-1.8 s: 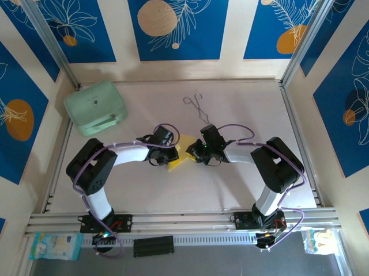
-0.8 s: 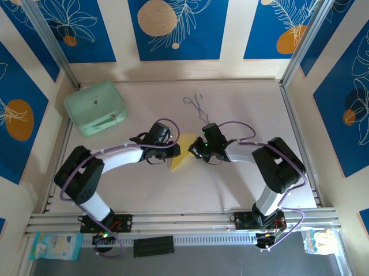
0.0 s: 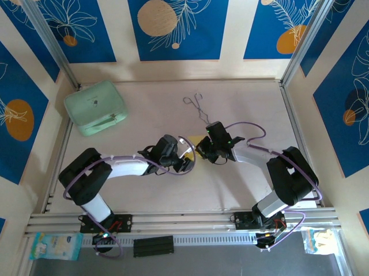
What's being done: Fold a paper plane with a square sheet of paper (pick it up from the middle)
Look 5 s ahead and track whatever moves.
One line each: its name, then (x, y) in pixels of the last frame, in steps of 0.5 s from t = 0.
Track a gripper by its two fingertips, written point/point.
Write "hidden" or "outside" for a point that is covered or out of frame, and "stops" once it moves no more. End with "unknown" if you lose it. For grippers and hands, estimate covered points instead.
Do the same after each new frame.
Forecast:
yellow paper sheet: (190, 150) (192, 151) (194, 151) (195, 152) stops
robot's left gripper: (187, 155)/(193, 162) (186, 159)/(190, 165) (187, 159)/(190, 163) (188, 160)/(189, 163) (187, 162)/(189, 164) (187, 162)/(189, 164) (185, 162)/(188, 166) (185, 163)/(187, 166) (186, 165)/(187, 166) (190, 162)/(190, 163) (191, 163)/(191, 163)
robot's right gripper: (198, 152)/(198, 152) (199, 153)/(199, 153) (199, 153)/(199, 153) (199, 153)/(199, 153) (197, 152)/(201, 157) (196, 155)/(202, 161) (198, 158)/(200, 160) (198, 157)/(199, 159) (198, 148)/(205, 156) (204, 147)/(212, 153) (203, 154)/(211, 158)

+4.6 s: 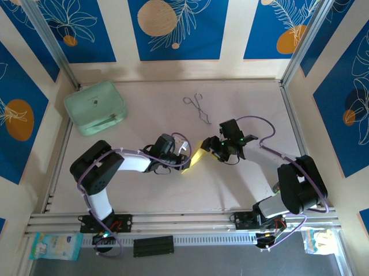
robot's right gripper: (204, 148)/(213, 154) (202, 154)/(210, 158) (198, 152)/(206, 155) stops

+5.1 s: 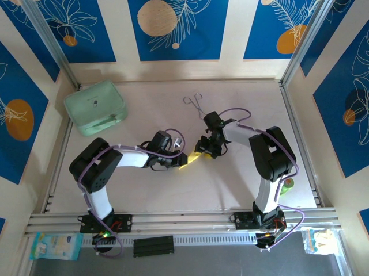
robot's right gripper: (199, 155)/(207, 157) (198, 155)/(207, 158) (198, 155)/(207, 158) (198, 155)/(207, 158) (198, 155)/(207, 158) (198, 155)/(207, 158) (198, 155)/(207, 158) (198, 155)/(207, 158) (200, 150)/(210, 154) (196, 151)/(200, 152) (190, 153)/(192, 153)

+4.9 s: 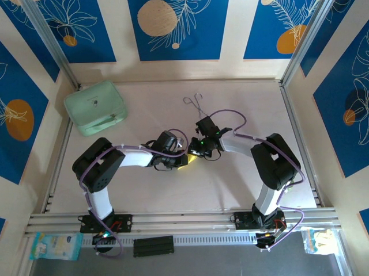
robot's left gripper: (187, 163)/(188, 163) (187, 163)/(188, 163) (187, 163)/(188, 163) (190, 160)/(190, 159) (188, 159)/(189, 159) (188, 159)/(188, 159) (188, 159)/(188, 159) (192, 153)/(193, 153) stops
robot's right gripper: (190, 153)/(192, 153) (193, 155)/(194, 155) (194, 155)/(194, 156) (193, 155)/(194, 155) (194, 153)/(194, 153) (195, 149)/(197, 150) (195, 150)/(196, 151) (194, 150)/(195, 150) (197, 147)/(198, 147) (200, 146)/(201, 146) (206, 142)/(206, 142)

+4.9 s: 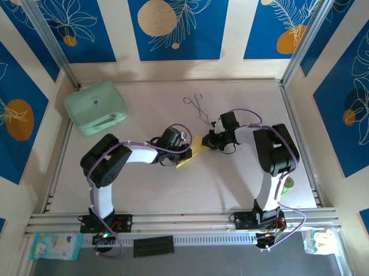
robot's left gripper: (191, 155)/(191, 155) (190, 155)/(190, 155) (190, 155)/(190, 155) (190, 156)/(190, 156) (190, 156)/(190, 156) (189, 156)/(190, 156) (189, 157)/(189, 156) (194, 153)/(194, 153) (193, 157)/(193, 157) (188, 164)/(188, 164) (184, 170)/(184, 170)
robot's right gripper: (203, 145)/(203, 145) (217, 133)/(217, 133) (198, 145)/(198, 145) (199, 149)/(199, 149) (213, 141)/(213, 141) (201, 141)/(201, 142) (195, 149)/(195, 149) stops

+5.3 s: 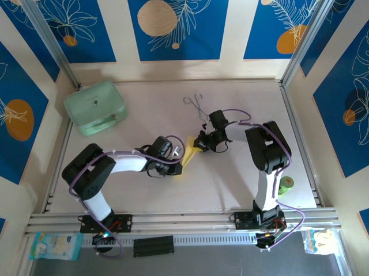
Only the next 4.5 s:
yellow paper sheet: (190, 151) (190, 151) (190, 152) (190, 152) (190, 153) (184, 153) (171, 153) (164, 153) (168, 155) (168, 154)
robot's left gripper: (182, 173)/(182, 173) (176, 166)/(178, 166) (142, 145)/(160, 141) (138, 147)/(156, 143) (140, 147)/(157, 143) (140, 147)/(157, 142) (136, 152)/(151, 143) (141, 153)/(149, 147) (155, 159)/(159, 155) (160, 155)/(161, 155)
robot's right gripper: (195, 148)/(195, 149) (192, 145)/(196, 147) (190, 141)/(201, 143) (187, 149)/(197, 150) (193, 150)/(200, 151) (197, 149)/(197, 149) (174, 140)/(174, 140) (172, 154)/(172, 154) (174, 153)/(174, 153) (175, 152)/(175, 152)

